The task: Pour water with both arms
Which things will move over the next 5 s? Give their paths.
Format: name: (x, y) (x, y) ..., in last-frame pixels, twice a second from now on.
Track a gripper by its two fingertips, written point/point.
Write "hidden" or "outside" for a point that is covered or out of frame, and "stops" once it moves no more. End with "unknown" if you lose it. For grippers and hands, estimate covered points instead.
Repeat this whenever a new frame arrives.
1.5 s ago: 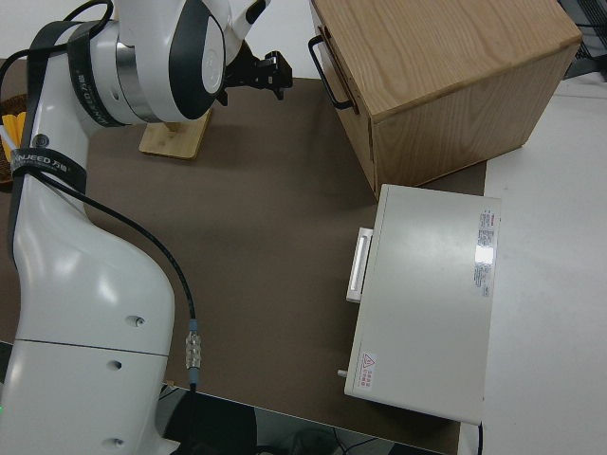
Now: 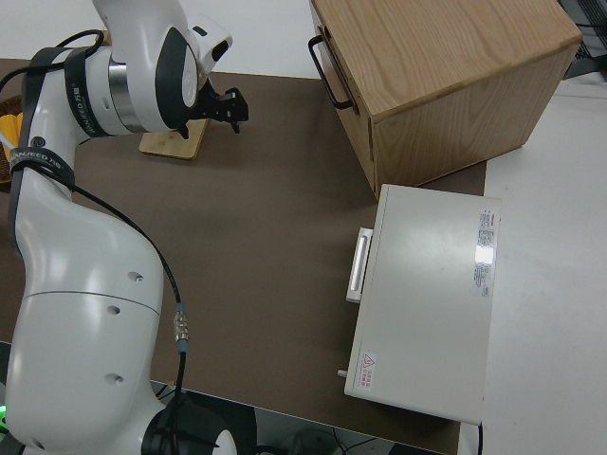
pink mug: hidden hidden (171, 89) (171, 89) (171, 89) (171, 89) (171, 89) (171, 88) (174, 85) (182, 83) (192, 84)
right gripper: (186, 138)/(237, 133) (175, 132)/(219, 128) (165, 126)/(202, 123) (164, 114)/(197, 110) (166, 103)/(193, 99) (169, 96)/(187, 93) (171, 95)/(184, 92) (172, 94)/(183, 91) (175, 91)/(185, 87) (183, 86)/(194, 82) (194, 84)/(204, 81)

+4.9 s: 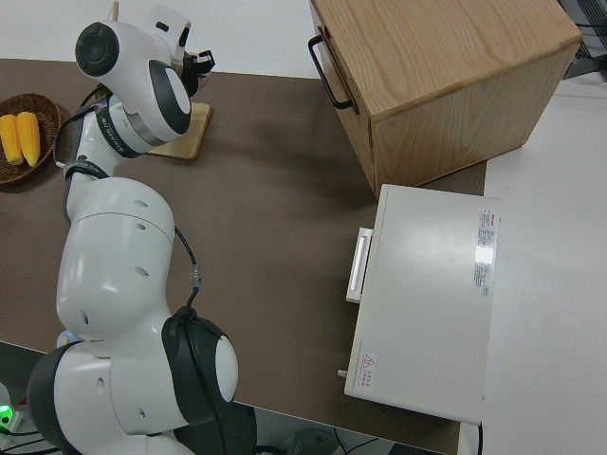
pink mug: (191, 81) (197, 105) (203, 130) (194, 152) (154, 169) (114, 186) (83, 197) (69, 201) stops
right gripper: (193, 82)/(203, 78) (201, 104)/(211, 102) (209, 126)/(219, 125) (201, 147)/(211, 148) (159, 168)/(169, 170) (118, 189)/(128, 192) (83, 203)/(92, 207) (68, 210)/(76, 215) (72, 214)/(81, 219) (75, 194)/(94, 204) (77, 170)/(107, 186)

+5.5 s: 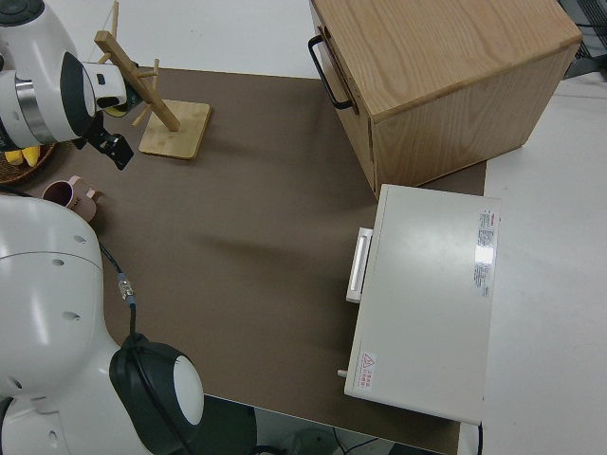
white bottle with black cap: hidden hidden (5, 207) (14, 214) (24, 222) (28, 224) (30, 224) (29, 223) stops
right gripper: (79, 148)/(120, 170) (158, 140)/(205, 153) (238, 133)/(289, 136) (248, 131)/(300, 132) (248, 131)/(300, 129) (245, 128)/(298, 126) (242, 125)/(295, 122) stops
left gripper: outside outside (20, 207)/(13, 214) (30, 216)/(23, 222) (41, 227)/(35, 232) (46, 228)/(40, 233) (49, 226)/(43, 232) (48, 224)/(42, 230) (46, 223)/(41, 229) stops

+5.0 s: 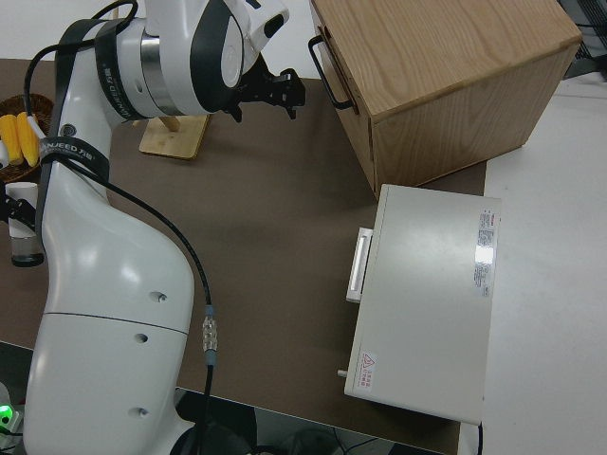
white bottle with black cap: (25, 224) (26, 223) (28, 222) (25, 219) (14, 211) hidden hidden hidden hidden hidden hidden
left gripper: (43, 223)/(38, 229) (44, 223)/(39, 229) (46, 223)/(39, 229) (42, 220)/(36, 226) (31, 213)/(25, 220) outside outside outside outside outside outside

